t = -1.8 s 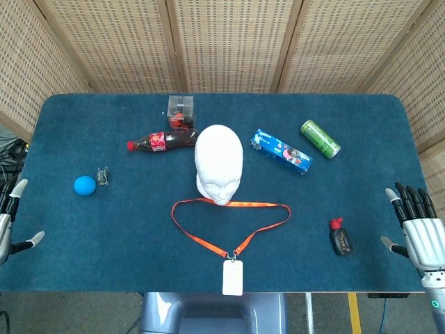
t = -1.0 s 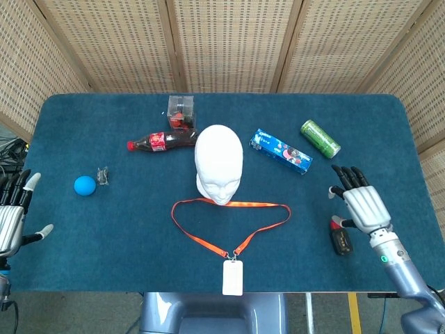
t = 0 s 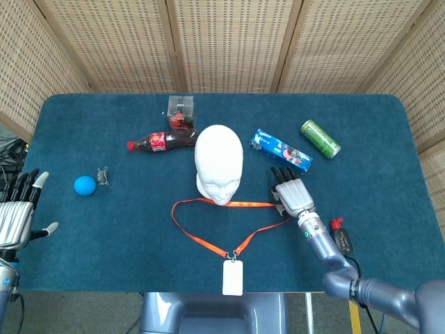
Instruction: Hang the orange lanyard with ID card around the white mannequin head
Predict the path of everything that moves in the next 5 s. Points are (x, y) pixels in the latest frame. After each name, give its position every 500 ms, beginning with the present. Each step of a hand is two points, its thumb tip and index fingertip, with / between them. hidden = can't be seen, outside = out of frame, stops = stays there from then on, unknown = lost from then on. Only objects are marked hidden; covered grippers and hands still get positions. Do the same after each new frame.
left robot hand: (57, 223)/(47, 173) (57, 223)/(47, 172) (57, 223)/(48, 173) (60, 225)/(52, 174) (81, 225)/(80, 175) (129, 213)/(134, 178) (162, 207)/(168, 188) (180, 206)/(185, 195) (183, 204)/(186, 197) (182, 202)/(184, 199) (179, 202)/(181, 199)
right robot hand: (277, 207)/(277, 199) (274, 208)/(272, 201) (273, 208)/(271, 203) (272, 206)/(271, 203) (271, 205)/(270, 201) (270, 202)/(269, 198) (270, 200)/(269, 196) (271, 198)/(270, 194) (271, 197)/(270, 193) (271, 197)/(270, 194) (270, 200)/(269, 197)

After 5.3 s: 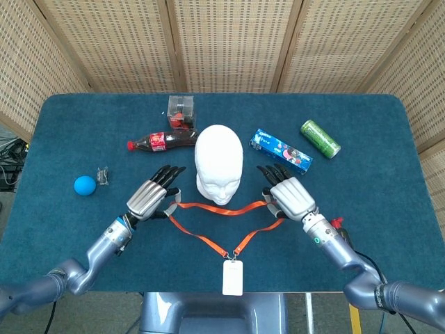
orange lanyard with ID card: (229, 245) (228, 243) (220, 212) (221, 180) (221, 168) (224, 167) (229, 186) stops
left robot hand: (176, 204)/(178, 201) (175, 201)/(177, 198) (169, 176)/(172, 173) (166, 154)/(168, 150) (164, 141)/(168, 134) (164, 141)/(167, 122) (160, 148)/(149, 90) (104, 173)/(92, 118) (65, 204)/(49, 152) (63, 215)/(48, 162) (62, 214)/(47, 161)
right robot hand: (268, 205)/(268, 201) (268, 208)/(265, 204) (269, 181)/(269, 176) (273, 148)/(274, 144) (273, 130)/(275, 125) (277, 121)/(281, 109) (283, 131)/(290, 81) (341, 150)/(342, 113) (329, 196)/(318, 172) (278, 224)/(263, 208) (249, 229)/(237, 214)

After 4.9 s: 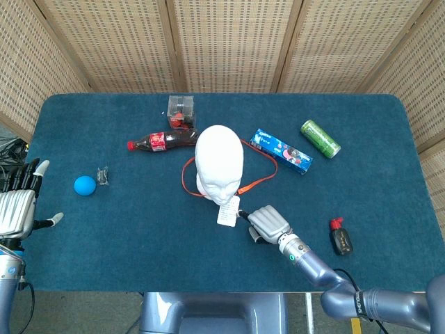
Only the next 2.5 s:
orange lanyard with ID card: (229, 186) (230, 188) (226, 197) (225, 210) stops
left robot hand: (63, 214)/(48, 161) (59, 214)/(43, 161) (60, 214)/(45, 161) (60, 214)/(45, 161) (59, 218)/(44, 165) (55, 228)/(39, 175)
right robot hand: (250, 228)/(238, 213) (244, 231)/(234, 217) (239, 243)/(227, 230) (239, 262)/(226, 252) (262, 246)/(249, 230) (321, 214)/(307, 182)

